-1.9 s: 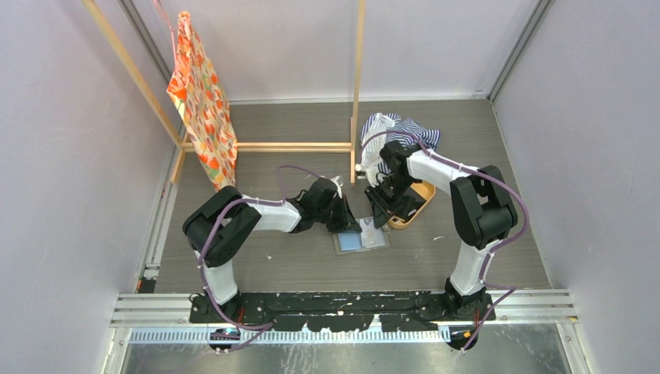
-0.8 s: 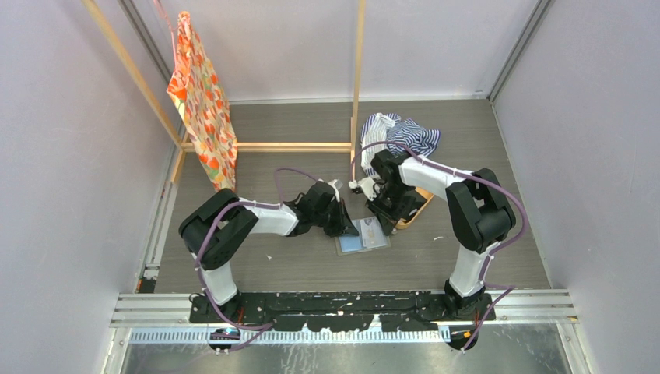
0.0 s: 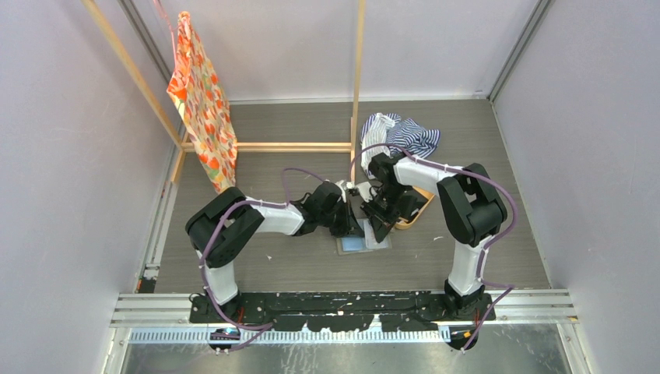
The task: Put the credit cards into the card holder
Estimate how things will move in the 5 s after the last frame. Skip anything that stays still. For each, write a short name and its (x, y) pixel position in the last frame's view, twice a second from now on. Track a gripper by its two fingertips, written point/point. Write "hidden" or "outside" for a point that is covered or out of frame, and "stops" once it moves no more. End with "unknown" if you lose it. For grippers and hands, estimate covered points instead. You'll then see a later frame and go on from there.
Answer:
grey card holder: (364, 237) (364, 237) (364, 237) (364, 237) (364, 237) (361, 239) (343, 236) (350, 233) (361, 232) stops
white credit card: (375, 233) (375, 233) (375, 233) (375, 233) (375, 233) (372, 235) (352, 234) (358, 231) (367, 229) hidden hidden
robot's left gripper: (364, 235)/(364, 235) (348, 225)/(354, 225) (310, 232)/(331, 231) (331, 225)/(343, 219) (338, 227)/(345, 223) (340, 234)/(340, 233) (320, 230)/(321, 230) (331, 225)/(332, 224) (344, 223)/(348, 221) (362, 223)/(369, 219) (361, 224)/(370, 219)
robot's right gripper: (378, 241)/(379, 240) (378, 235)/(379, 233) (383, 222)/(385, 219) (382, 224)/(384, 221) (382, 224)/(384, 222) (382, 225)/(384, 223) (382, 224)/(384, 222) (383, 222)/(386, 220) (376, 228)/(378, 227) (376, 228)/(379, 226) (377, 218)/(384, 214)

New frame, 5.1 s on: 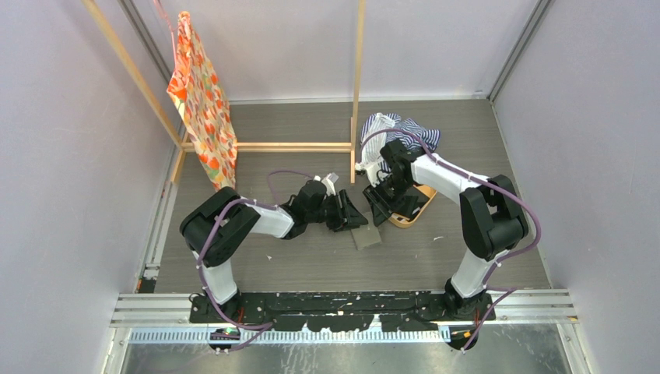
robot's left gripper: (359, 226)/(367, 222) (353, 228)/(361, 224) (353, 228)/(360, 225) (354, 228)/(360, 225) (352, 227)/(360, 224) (342, 201)/(352, 203) (340, 216)/(350, 219) (341, 218)/(353, 222) (346, 217)/(357, 224) (352, 217)/(359, 223) (356, 228)/(359, 230)
robot's right gripper: (377, 224)/(383, 218) (383, 233)/(385, 219) (377, 230)/(376, 219) (378, 216)/(379, 207) (375, 198)/(382, 189) (373, 211)/(381, 205) (374, 217)/(381, 211) (378, 216)/(380, 214) (380, 214)/(380, 214) (374, 213)/(374, 212) (372, 223)/(373, 223)

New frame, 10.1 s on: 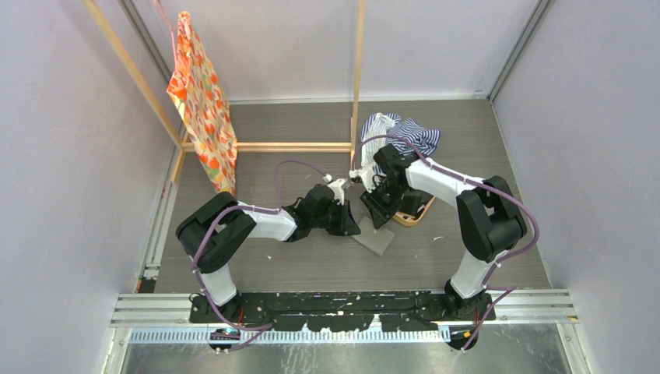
robot's right gripper: (376, 227)/(381, 222) (377, 226)/(379, 222) (378, 225)/(378, 225) (379, 231)/(379, 231) stops

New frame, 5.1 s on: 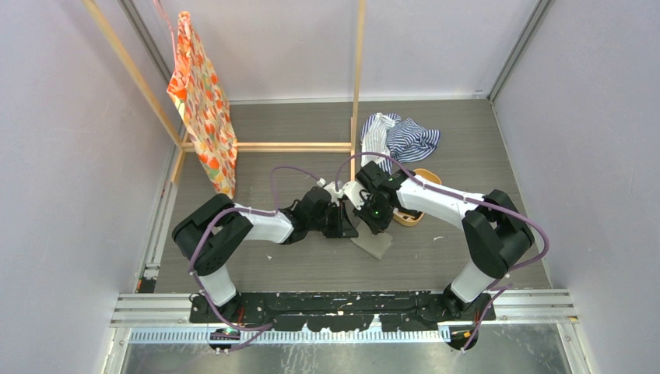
robot's left gripper: (356, 234)/(357, 234) (355, 235)/(356, 235) (355, 235)/(356, 235) (355, 235)/(356, 235) (354, 235)/(356, 235) (347, 217)/(356, 218) (353, 234)/(367, 228) (368, 234)/(374, 227) (373, 229)/(375, 226) stops
robot's right gripper: (374, 232)/(374, 232) (374, 233)/(374, 233) (370, 238)/(373, 233) (369, 243)/(372, 237) (366, 233)/(368, 230) (380, 221)/(381, 220) (379, 229)/(380, 229) stops

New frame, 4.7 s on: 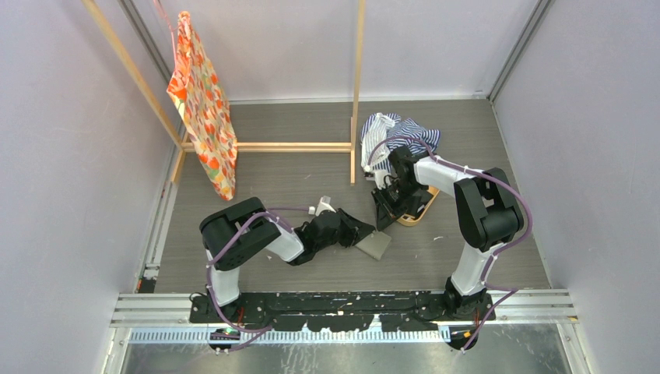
robot's left gripper: (372, 229)/(374, 227) (373, 229)/(373, 228) (371, 230)/(372, 230) (371, 231)/(371, 230) (368, 234)/(369, 233) (369, 233)/(369, 232) (367, 237)/(367, 237) stops
robot's right gripper: (379, 229)/(380, 229) (379, 229)/(380, 229) (378, 230)/(380, 229) (378, 230)/(379, 229) (380, 237)/(381, 237) (379, 239)/(380, 238) (379, 237)/(379, 236) (377, 243)/(377, 241) (376, 249)/(376, 249) stops

